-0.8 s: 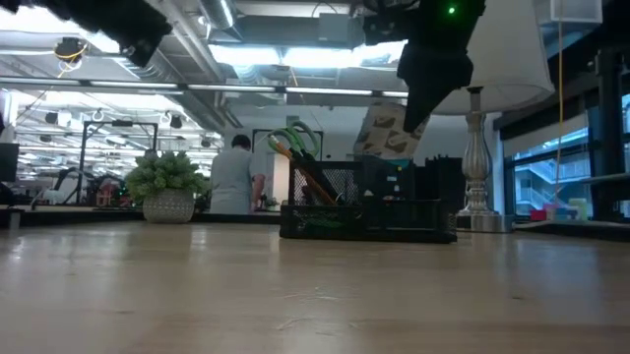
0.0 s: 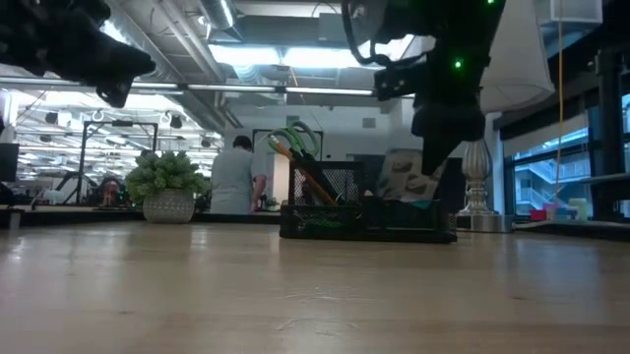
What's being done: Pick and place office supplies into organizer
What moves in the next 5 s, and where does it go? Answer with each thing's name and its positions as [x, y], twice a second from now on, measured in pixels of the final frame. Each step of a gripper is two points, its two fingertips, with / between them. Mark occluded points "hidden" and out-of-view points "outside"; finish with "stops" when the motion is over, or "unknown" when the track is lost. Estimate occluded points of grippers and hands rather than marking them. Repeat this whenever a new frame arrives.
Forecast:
teal sticky note pad with patterned backing: [411, 179] [407, 190] [403, 201] [401, 214] [400, 229] stops
robot's left gripper: [154, 67]/[150, 63] [156, 76]/[153, 71] [156, 76]/[153, 72] [157, 83]/[154, 79] [157, 82]/[154, 78] [159, 73]/[157, 69] [161, 67]/[159, 63] [159, 61]/[158, 57] [165, 83]/[166, 81] [164, 84]/[165, 83] [170, 109]/[172, 107]
robot's right gripper: [427, 174]/[427, 174] [416, 188]/[417, 187] [413, 202]/[413, 201] [413, 203]/[414, 200] [422, 217]/[423, 211] [398, 184]/[402, 180] [396, 61]/[402, 67] [437, 42]/[439, 52] [461, 85]/[467, 92] [483, 85]/[488, 93] [488, 97]/[495, 103]

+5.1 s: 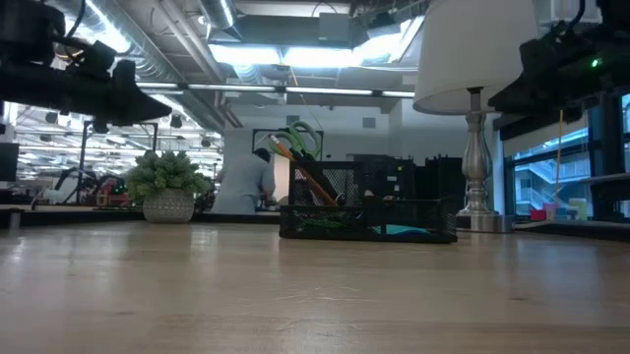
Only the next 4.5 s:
robot's left gripper: [169, 112]/[171, 110] [169, 120]/[171, 118] [170, 132]/[172, 131] stops
robot's right gripper: [487, 102]/[494, 107] [484, 134]/[493, 138] [484, 140]/[493, 143] [484, 141]/[493, 143] [486, 141]/[495, 143] [496, 120]/[506, 123] stops

